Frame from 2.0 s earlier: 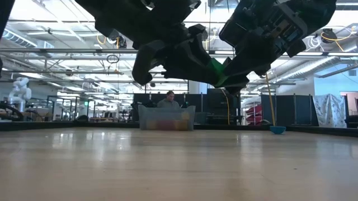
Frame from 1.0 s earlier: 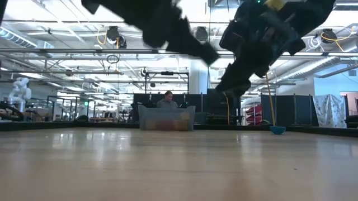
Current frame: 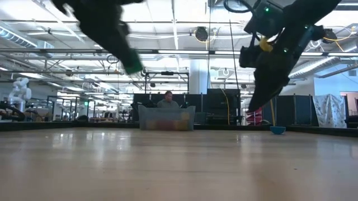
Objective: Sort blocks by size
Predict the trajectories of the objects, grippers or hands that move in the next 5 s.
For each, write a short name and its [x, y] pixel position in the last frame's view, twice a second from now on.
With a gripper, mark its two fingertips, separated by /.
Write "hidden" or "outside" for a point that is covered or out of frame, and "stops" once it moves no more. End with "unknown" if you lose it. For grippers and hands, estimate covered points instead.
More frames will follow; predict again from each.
blue half-round block: [277, 130] [277, 130] [277, 130] [277, 130] [277, 130] [277, 130] [277, 130] [278, 130] [278, 130] [269, 124] [239, 99]
robot's left gripper: [138, 67]/[136, 66] [15, 50]/[6, 43] outside outside outside outside outside outside outside [86, 14]/[78, 7] [131, 9]/[126, 10]
robot's right gripper: [248, 110]/[249, 112] [252, 111]/[255, 111] [252, 111]/[255, 111] [248, 109]/[251, 109] [247, 105]/[251, 104] [271, 115]/[275, 113] [274, 123]/[281, 117] [276, 136]/[281, 130] [284, 136]/[286, 134] [269, 130]/[271, 129] [236, 105]/[236, 108]

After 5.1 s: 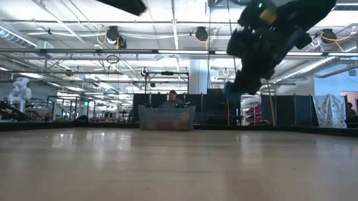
blue half-round block: [232, 93] [223, 91] [215, 88] [210, 76] [208, 71] [210, 72] [201, 70] [166, 61] hidden hidden hidden
robot's left gripper: [144, 11]/[140, 13] [190, 42]/[188, 46] [210, 51]/[206, 55] [208, 51]/[199, 53] [213, 77]/[204, 85] [213, 75]/[209, 79] [210, 75]/[207, 78] [157, 64]/[152, 65] [72, 49]/[65, 45] outside outside
robot's right gripper: [231, 95]/[230, 100] [231, 89]/[227, 95] [210, 90]/[205, 97] [208, 75]/[201, 85] [205, 71]/[198, 81] [207, 66]/[199, 77] [216, 73]/[204, 89] [229, 94]/[218, 108] [230, 95]/[219, 109] [235, 101]/[225, 114] [231, 103]/[222, 116]

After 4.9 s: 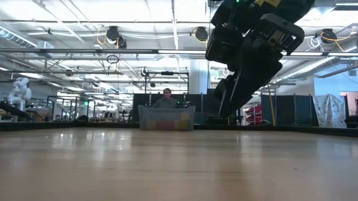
robot's left gripper: outside outside outside outside [31, 51]/[25, 53] [73, 48]/[74, 50] [101, 49]/[104, 52] [116, 17]/[117, 15] outside [148, 11]/[149, 6] [160, 25]/[161, 20]
robot's right gripper: [231, 104]/[222, 116] [231, 103]/[222, 115] [231, 103]/[222, 115] [226, 91]/[223, 99] [250, 55]/[247, 58] [256, 54]/[256, 54] [259, 43]/[258, 43] outside outside [284, 4]/[283, 4] [272, 27]/[272, 27]

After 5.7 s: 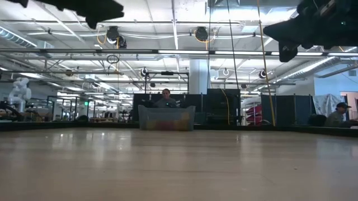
robot's left gripper: [125, 14]/[124, 8] [113, 38]/[112, 33] [97, 42]/[95, 36] [100, 51]/[96, 46] [96, 55]/[92, 50] [92, 48]/[88, 42] [92, 51]/[87, 45] [91, 48]/[85, 42] [89, 48]/[87, 46] [88, 56]/[88, 56] [88, 56]/[88, 56]
robot's right gripper: [264, 31]/[264, 31] [258, 34]/[257, 34] [264, 18]/[264, 19] [251, 29]/[251, 29] [261, 28]/[261, 28] [282, 22]/[282, 22] [284, 31]/[284, 31] [281, 42]/[281, 42] [280, 49]/[280, 49] [277, 56]/[277, 56] [287, 50]/[287, 50]

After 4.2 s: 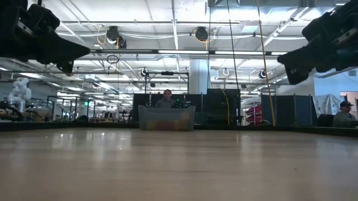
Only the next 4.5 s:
robot's right gripper: [278, 59]/[278, 59] [283, 53]/[283, 53] [287, 50]/[287, 50] stops

